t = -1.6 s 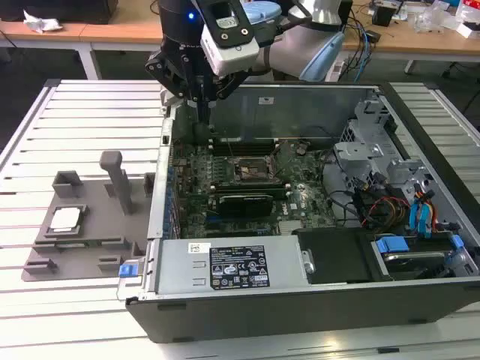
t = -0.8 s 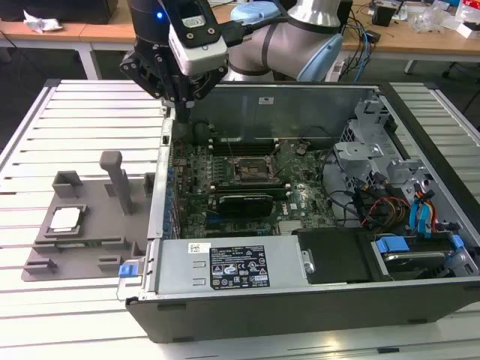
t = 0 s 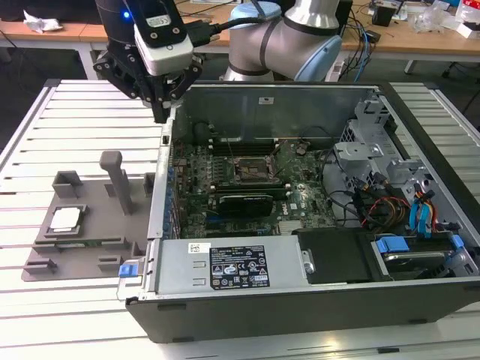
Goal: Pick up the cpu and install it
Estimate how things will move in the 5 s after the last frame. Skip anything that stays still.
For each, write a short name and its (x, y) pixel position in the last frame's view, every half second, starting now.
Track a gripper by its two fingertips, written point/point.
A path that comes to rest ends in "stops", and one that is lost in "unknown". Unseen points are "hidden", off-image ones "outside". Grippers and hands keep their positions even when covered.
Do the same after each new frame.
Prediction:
gripper: (162, 125)/(162, 125) (150, 125)/(149, 125) (142, 125)/(141, 125) (132, 125)/(132, 125) (124, 125)/(123, 125) (115, 126)/(114, 126) (107, 126)/(107, 126) (98, 126)/(97, 126) (89, 126)/(89, 126) (82, 126)/(81, 126) (73, 126)/(73, 126)

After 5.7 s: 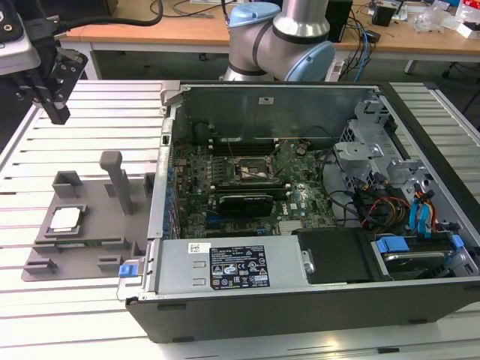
gripper: (62, 126)/(61, 126) (57, 126)/(56, 126) (50, 126)/(50, 126) (42, 126)/(41, 126) (30, 126)/(30, 126) (27, 126)/(27, 126) (27, 126)/(26, 126) (26, 126)/(26, 126) (31, 127)/(22, 126) (43, 125)/(6, 124) (44, 126)/(1, 126)

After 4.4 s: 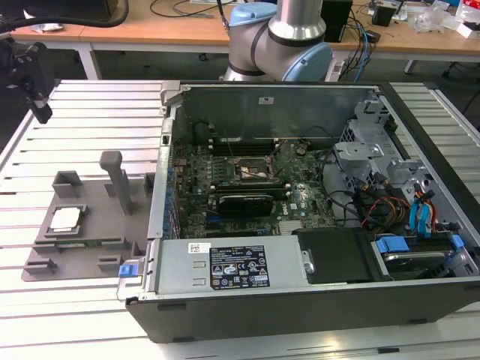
gripper: (42, 125)/(8, 124) (45, 125)/(2, 124) (44, 126)/(0, 127) (45, 127)/(1, 129) (46, 129)/(2, 130) (47, 131)/(3, 132) (47, 132)/(4, 133) (48, 133)/(5, 134) (48, 134)/(6, 135) stops

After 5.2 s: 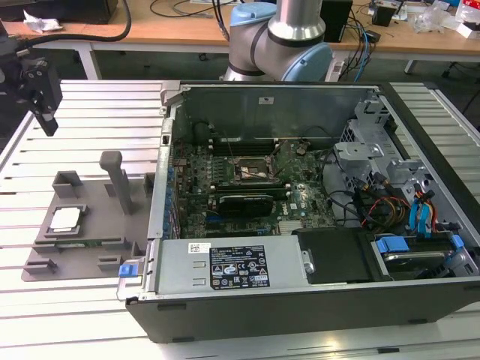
gripper: (51, 137)/(8, 139) (52, 140)/(10, 141) (53, 141)/(11, 143) (54, 143)/(12, 145) (55, 146)/(14, 147) (57, 148)/(16, 150) (58, 150)/(17, 152) (59, 152)/(19, 154) (60, 154)/(20, 155) (61, 156)/(22, 157) (62, 158)/(23, 160)

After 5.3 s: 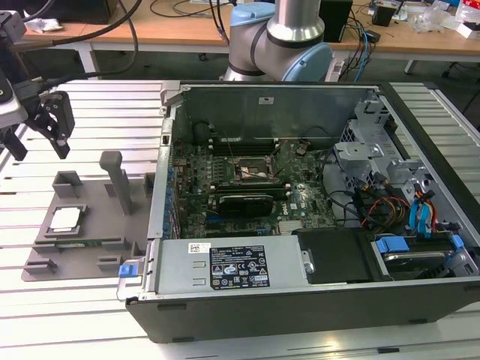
gripper: (63, 159)/(24, 161) (65, 162)/(26, 164) (66, 164)/(27, 165) (66, 165)/(28, 167) (68, 168)/(30, 169) (69, 170)/(32, 172) (70, 172)/(33, 174) (71, 174)/(35, 176) (73, 176)/(36, 178) (73, 178)/(37, 179) (74, 179)/(38, 181)

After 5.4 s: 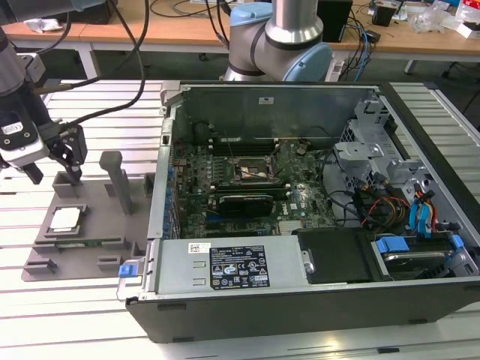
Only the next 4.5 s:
gripper: (76, 183)/(41, 184) (77, 184)/(42, 186) (78, 186)/(43, 187) (79, 187)/(44, 189) (80, 190)/(45, 192) (76, 199)/(41, 200) (76, 202)/(41, 204) (76, 204)/(41, 206) stops

